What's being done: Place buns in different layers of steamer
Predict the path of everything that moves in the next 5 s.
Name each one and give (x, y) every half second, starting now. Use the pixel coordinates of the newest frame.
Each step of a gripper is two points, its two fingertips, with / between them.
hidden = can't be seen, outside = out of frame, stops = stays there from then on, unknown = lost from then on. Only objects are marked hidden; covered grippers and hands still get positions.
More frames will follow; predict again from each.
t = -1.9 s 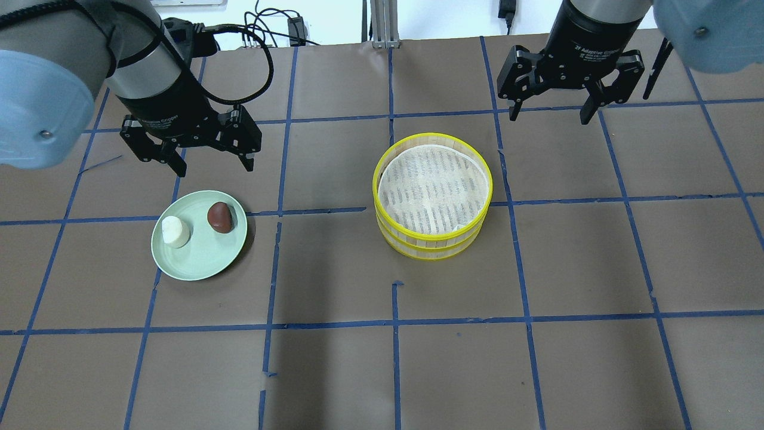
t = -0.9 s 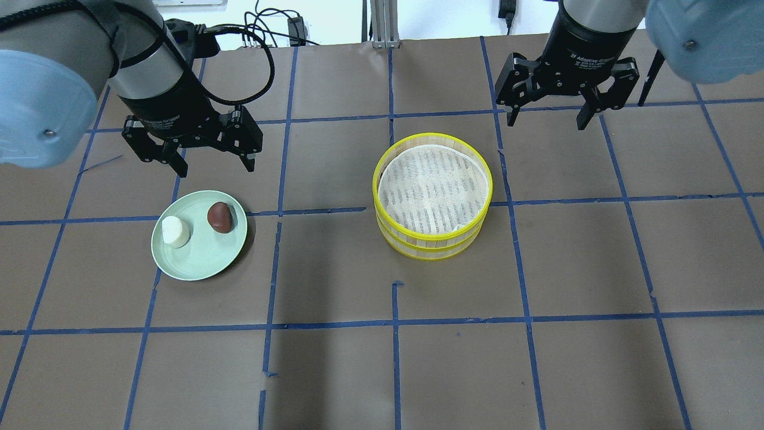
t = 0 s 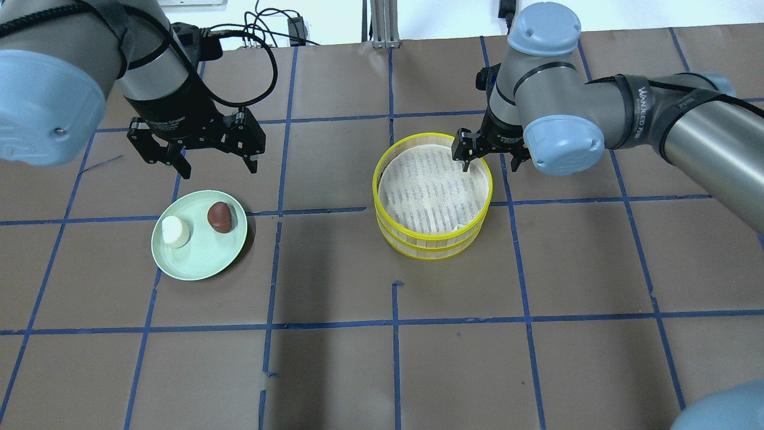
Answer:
yellow steamer layer with cloth liner: (432, 190) (432, 186) (433, 178) (443, 178) (525, 163) (545, 163) (555, 171) (555, 172) (555, 170) (560, 167) (573, 168)
yellow slatted steamer layer: (431, 205) (429, 202) (426, 189) stops
white bun: (175, 232) (175, 232) (175, 232) (175, 232) (175, 232) (175, 232) (175, 232) (175, 232) (173, 228) (180, 212) (242, 181)
robot's left gripper: (192, 174)/(253, 169) (192, 175)/(253, 169) (192, 175)/(252, 170) (174, 173)/(233, 169) (129, 193)/(180, 184) (130, 219)/(173, 211) (151, 226)/(183, 220) (159, 232)/(189, 226) (166, 235)/(184, 232) (163, 214)/(166, 213) (231, 178)/(234, 178)
robot's right gripper: (466, 166)/(511, 167) (480, 175)/(493, 175) (489, 174)/(493, 174) (517, 163)/(521, 163) (582, 152)/(586, 152) (611, 155)/(615, 155) (611, 160)/(616, 159) (612, 160)/(616, 160) (611, 160)/(616, 160) (614, 155)/(619, 154) (631, 156)/(636, 156)

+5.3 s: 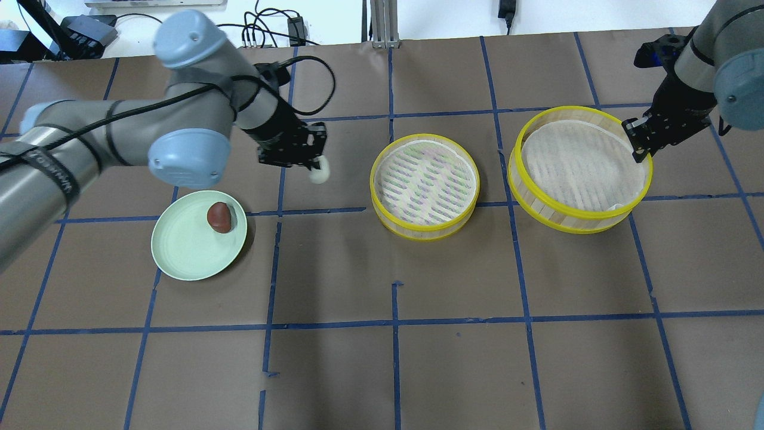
yellow steamer layer with cloth liner: (580, 170) (581, 170) (582, 169) (583, 167) (575, 160) (544, 149) (492, 155) (438, 163) (433, 167) (429, 167) (426, 166)
white bun: (319, 170) (413, 169) (431, 171) (429, 187) (421, 208) (419, 210) hidden hidden hidden hidden hidden
robot's left gripper: (315, 167)/(318, 166) (415, 171)/(419, 169) (416, 175)/(431, 168) (409, 175)/(438, 160) (395, 162)/(428, 145) (281, 163)/(328, 153) (213, 174)/(267, 169) (197, 175)/(253, 172) stops
robot's right gripper: (636, 157)/(641, 156) (637, 157)/(642, 157) (638, 156)/(643, 156) (639, 155)/(644, 154) (637, 150)/(642, 149) (587, 141)/(592, 141) (519, 145)/(524, 145) (493, 161)/(497, 161) (486, 168)/(491, 168) stops

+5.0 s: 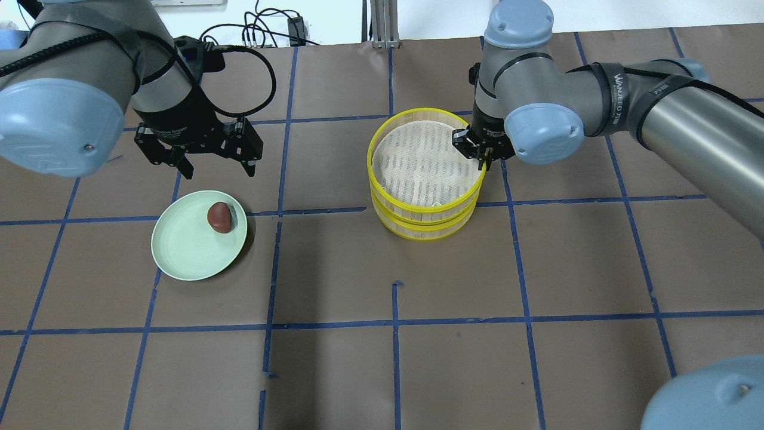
robot's left gripper: (194, 175)/(250, 172) (194, 175)/(251, 172) (194, 174)/(251, 171) (195, 173)/(251, 170) (195, 174)/(251, 170) (195, 174)/(251, 171) (194, 174)/(251, 171) (195, 174)/(251, 171) (182, 177)/(238, 173) (155, 196)/(202, 193) (179, 210)/(218, 207)
robot's right gripper: (481, 165)/(485, 165) (481, 165)/(485, 166) (477, 168)/(482, 168) (477, 168)/(482, 168) (483, 167)/(487, 167) (482, 169)/(486, 169) (481, 168)/(486, 168) (474, 166)/(492, 167) (486, 142)/(536, 144) (521, 130)/(585, 133) (539, 117)/(607, 118)

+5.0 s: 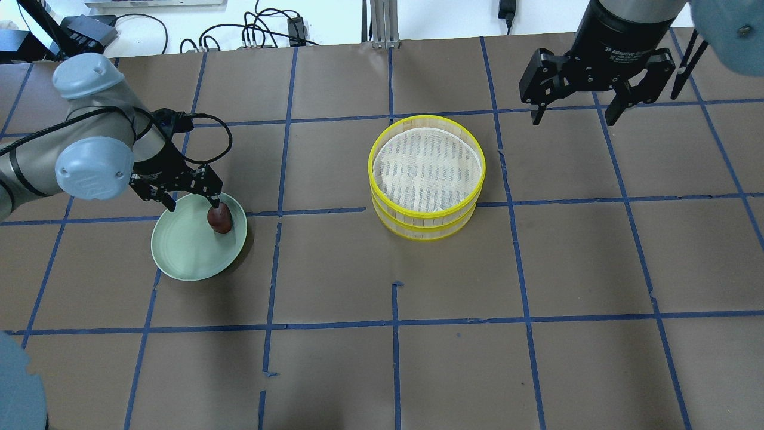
brown bun: (220, 217) (220, 218) (219, 216) (231, 188) (305, 149) (408, 149) (425, 153) (423, 160) stops
robot's left gripper: (179, 210)/(219, 207) (198, 224)/(231, 220) (208, 224)/(223, 222) (212, 192)/(218, 191) (298, 151)/(304, 149) (408, 153)/(412, 151) (416, 159)/(427, 154) (403, 164)/(433, 150) (400, 162)/(433, 146) (304, 146)/(348, 129) (149, 162)/(211, 156)

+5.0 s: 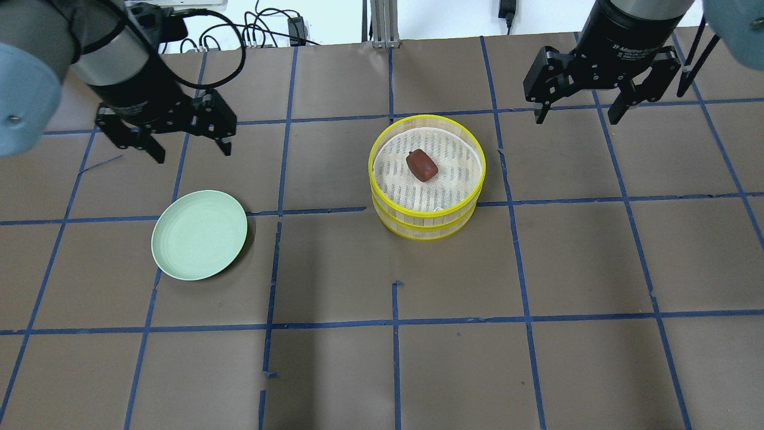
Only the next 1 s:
robot's left gripper: (149, 162)/(211, 156) (173, 147)/(233, 142) (189, 139)/(248, 134)

